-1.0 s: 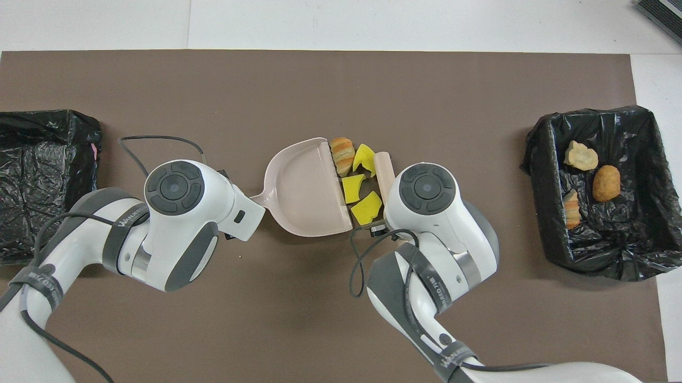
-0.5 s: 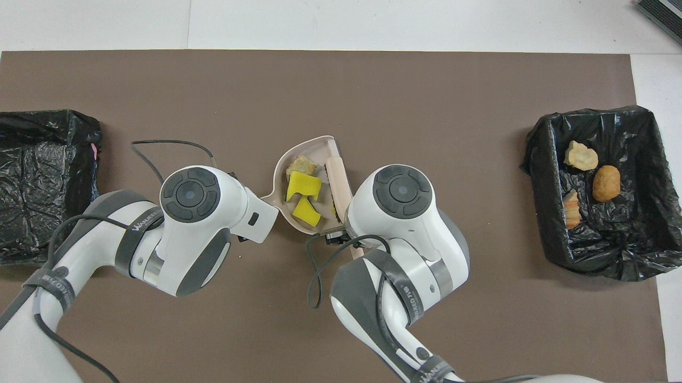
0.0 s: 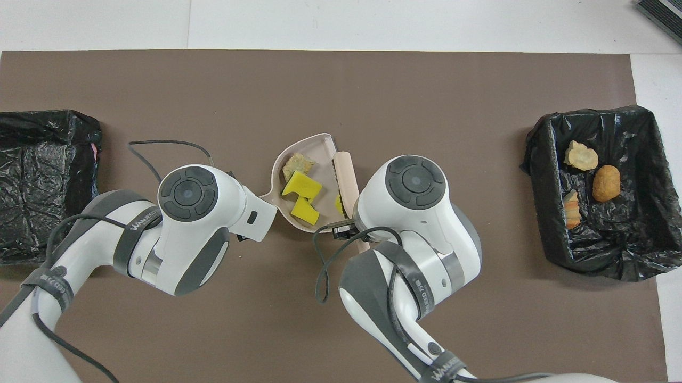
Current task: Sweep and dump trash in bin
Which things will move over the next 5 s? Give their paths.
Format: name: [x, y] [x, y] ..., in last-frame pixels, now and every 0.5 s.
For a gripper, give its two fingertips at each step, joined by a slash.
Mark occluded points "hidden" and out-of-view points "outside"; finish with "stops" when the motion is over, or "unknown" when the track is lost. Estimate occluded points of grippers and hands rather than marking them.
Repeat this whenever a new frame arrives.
beige dustpan: [302, 184] [290, 178] [266, 166] [171, 154] [49, 145] [6, 162] hidden hidden hidden hidden [38, 115]
beige hand brush: [354, 216] [345, 207] [359, 240] [324, 291] [317, 304] [318, 305] [320, 311] stops
tan bread piece: [297, 166] [286, 160] [255, 148] [153, 138] [23, 132] hidden hidden hidden [32, 129] [32, 129] hidden
notched yellow sponge piece: [302, 185] [293, 177] [264, 166] [163, 155] [36, 149] hidden hidden hidden [36, 148] [36, 148] hidden
small yellow sponge piece: [305, 211] [297, 203] [271, 192] [171, 184] [53, 177] hidden hidden hidden [5, 178] stops
green and yellow sponge piece: [341, 204] [324, 196] [304, 183] [209, 172] [92, 155] [13, 163] [2, 186] [3, 192] hidden hidden hidden
robot's left gripper: [240, 210]/[235, 198] [238, 209]/[233, 197] [206, 205]/[199, 193] [99, 201]/[91, 188] outside outside outside outside outside outside outside
robot's right gripper: [362, 231]/[350, 233] [360, 231]/[348, 233] [366, 265]/[354, 265] [332, 314]/[320, 315] [319, 323]/[308, 324] [328, 321]/[299, 323] [356, 292]/[309, 294] [416, 247]/[366, 258] [510, 197]/[462, 216] [585, 181]/[535, 194] [637, 182]/[583, 184]

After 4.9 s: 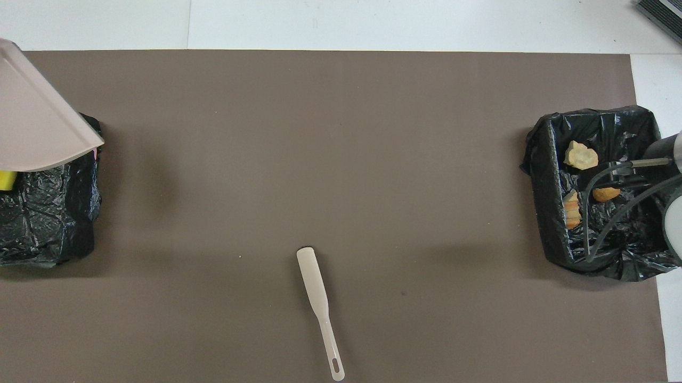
beige dustpan: [23, 117] [136, 101] [229, 114] [273, 126] [308, 148] [318, 160] stops
robot's left gripper: outside [112, 172]/[93, 166] [240, 174]/[224, 176] [309, 191]/[296, 192] [324, 208]/[311, 208] [327, 198]/[296, 204] [268, 179]/[220, 191] [156, 188]/[100, 190] [59, 204]/outside [20, 210]/outside [31, 195]/outside
robot's right gripper: [636, 181]/[582, 183] [644, 184]/[588, 186] [660, 185]/[601, 185] [656, 182]/[597, 183] [654, 184]/[597, 181] [649, 185]/[592, 182] stops

